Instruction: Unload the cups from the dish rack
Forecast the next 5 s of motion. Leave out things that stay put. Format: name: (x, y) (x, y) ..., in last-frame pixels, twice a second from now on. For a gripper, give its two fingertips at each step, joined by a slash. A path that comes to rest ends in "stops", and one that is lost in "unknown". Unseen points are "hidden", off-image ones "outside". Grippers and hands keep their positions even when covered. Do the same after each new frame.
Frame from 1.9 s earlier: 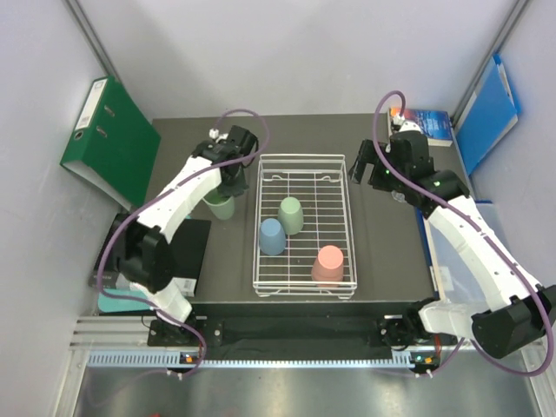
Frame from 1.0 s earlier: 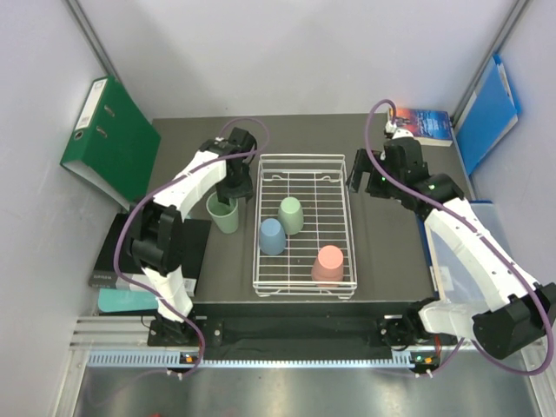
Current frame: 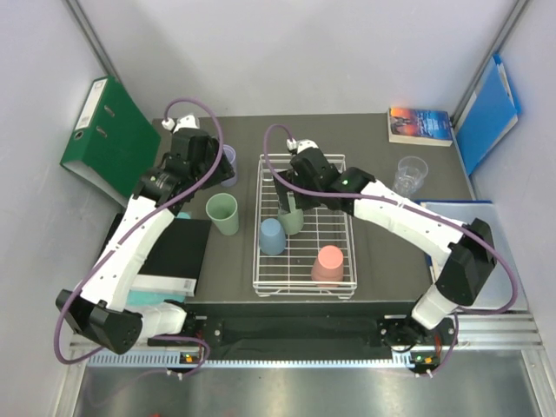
light green cup: (291, 215) (288, 214) (312, 183) (318, 170) (309, 173) (305, 172) (253, 136) (213, 171) (218, 202) (221, 210) (226, 212)
robot's left gripper: (211, 176)/(231, 167) (212, 177)/(231, 169) (216, 175)/(234, 167) (270, 172)/(278, 162) (287, 169)/(287, 161) (302, 175)/(302, 175) (266, 136)/(266, 135) (222, 178)/(223, 178) (230, 202)/(231, 202) (219, 193)/(244, 189) (212, 167)/(238, 159)
robot's right gripper: (281, 206)/(311, 197) (282, 208)/(294, 204) (289, 191)/(307, 186) (329, 172)/(337, 177) (324, 166)/(326, 170) (318, 165)/(319, 169) (338, 157)/(360, 166) (355, 177)/(380, 185) (352, 186)/(377, 194) (351, 188)/(376, 194) (317, 224)/(345, 217)

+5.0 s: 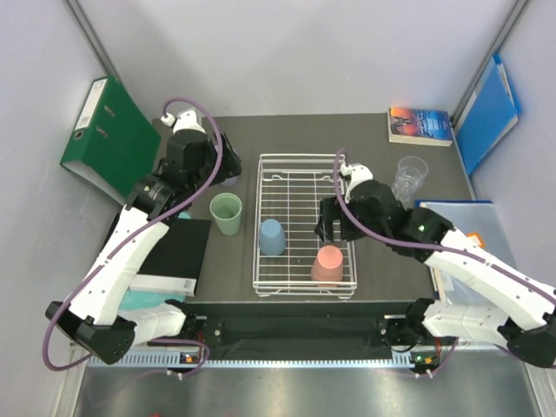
salmon pink cup: (328, 266) (328, 265) (331, 249) (355, 177) (337, 168) (320, 162) (310, 161) (308, 152) (283, 142) (272, 127) hidden
robot's left gripper: (214, 169)/(239, 160) (223, 177)/(248, 169) (225, 180)/(248, 173) (260, 172)/(278, 164) (297, 158)/(299, 150) (279, 155)/(286, 147) (308, 163)/(310, 157) (321, 140)/(322, 139) (292, 137)/(294, 136) (265, 120)/(268, 119) (170, 127)/(173, 126)
robot's right gripper: (317, 229)/(345, 221) (313, 261)/(342, 251) (321, 257)/(342, 251) (358, 175)/(374, 181) (333, 158)/(336, 165) (334, 158)/(338, 163) (316, 162)/(318, 166) (328, 145)/(334, 151) (356, 167)/(375, 176) (362, 173)/(382, 180) (355, 182)/(375, 189)

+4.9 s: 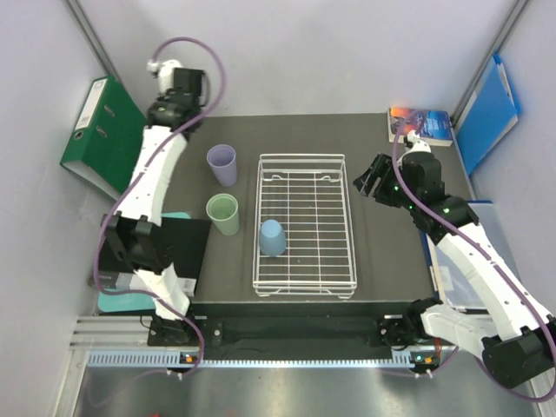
salmon pink cup: hidden (184, 162) (188, 175) (188, 178) (187, 178) (186, 177) (186, 177) (186, 177) hidden hidden hidden
blue cup: (272, 237) (272, 237) (272, 237) (272, 237) (272, 237) (272, 237) (272, 237) (273, 235) (277, 229) (281, 223) (349, 161)
robot's left gripper: (181, 123)/(184, 122) (191, 154)/(194, 153) (197, 171)/(199, 170) (194, 175)/(198, 172) (181, 168)/(199, 157) (199, 136)/(224, 125) (198, 161)/(225, 149) (193, 168)/(220, 155) (193, 174)/(220, 162) (197, 174)/(224, 162) (257, 166)/(276, 154)
robot's right gripper: (355, 182)/(375, 189) (353, 185)/(373, 191) (353, 189)/(372, 196) (352, 188)/(370, 194) (350, 191)/(368, 197) (302, 207)/(324, 202) (277, 235)/(302, 218) (266, 239)/(290, 222) (265, 239)/(277, 230) (278, 219)/(296, 209) (360, 160)/(376, 161)

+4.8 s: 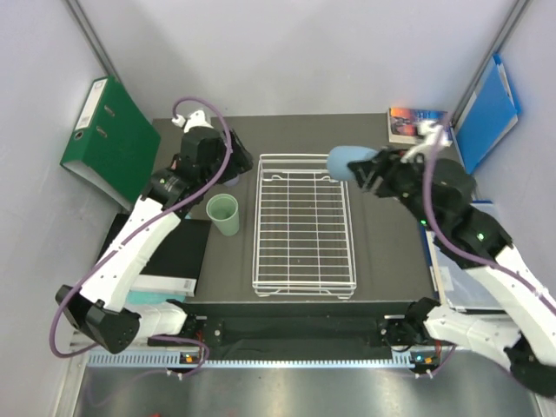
blue cup: (352, 163) (343, 157) (335, 151) (319, 145) (285, 118) (231, 108) hidden (152, 176) (157, 187) stops
robot's left gripper: (229, 168)/(252, 157) (304, 151)/(304, 139) (324, 155)/(318, 145) (332, 149)/(332, 149) (289, 110)/(289, 109) (207, 120)/(208, 119) (152, 145)/(154, 144) (166, 172)/(167, 171) (166, 184)/(167, 183) (165, 189)/(167, 188) (161, 183)/(165, 179)
robot's right gripper: (350, 163)/(370, 162) (355, 154)/(365, 157) (346, 149)/(350, 152) (346, 147)/(349, 151) (348, 152)/(359, 159) (340, 159)/(356, 165) (326, 167)/(343, 171) (325, 169)/(344, 172) (323, 171)/(342, 174) (320, 169)/(339, 173) (318, 171)/(337, 174)

